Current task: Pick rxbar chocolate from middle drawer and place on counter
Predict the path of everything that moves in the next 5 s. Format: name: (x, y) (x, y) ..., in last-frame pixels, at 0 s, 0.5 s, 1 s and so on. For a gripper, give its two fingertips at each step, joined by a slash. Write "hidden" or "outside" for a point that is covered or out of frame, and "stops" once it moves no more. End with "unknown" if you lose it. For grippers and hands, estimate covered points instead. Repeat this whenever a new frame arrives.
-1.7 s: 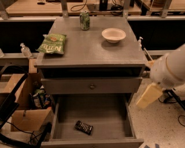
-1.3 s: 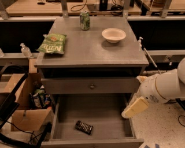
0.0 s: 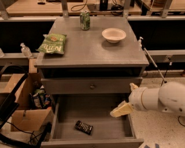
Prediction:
robot gripper with yellow fingers: (111, 115)/(131, 84) (110, 118)/(129, 89) (106, 121)/(123, 92) (102, 124)/(117, 96) (100, 124)/(113, 96) (97, 125)/(109, 97) (90, 129)/(100, 102) (85, 133)/(93, 106) (82, 137)/(88, 112) (80, 138)/(85, 115) (79, 132)/(82, 120)

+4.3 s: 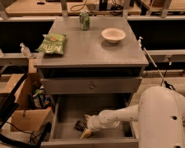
black chocolate rxbar: (84, 127) (84, 127) (84, 128) (86, 127) (91, 123) (96, 119) (103, 109) (107, 104) (108, 89) (106, 69) (101, 51)
robot gripper with yellow fingers: (80, 138)/(85, 115) (80, 135)/(83, 118) (79, 132)/(82, 121) (81, 131)/(83, 121) (86, 127)/(87, 117) (91, 123)/(91, 112) (96, 112)/(98, 101) (100, 105)/(103, 95) (101, 91)/(104, 82) (99, 72)/(103, 64) (94, 53)/(98, 46)

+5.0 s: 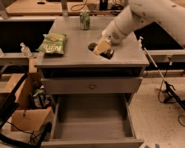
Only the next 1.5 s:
black chocolate rxbar: (101, 51) (92, 39) (90, 32) (90, 29)
robot gripper with yellow fingers: (94, 53)/(98, 46) (86, 41)/(89, 34) (84, 34)/(87, 28) (84, 31)/(86, 25)

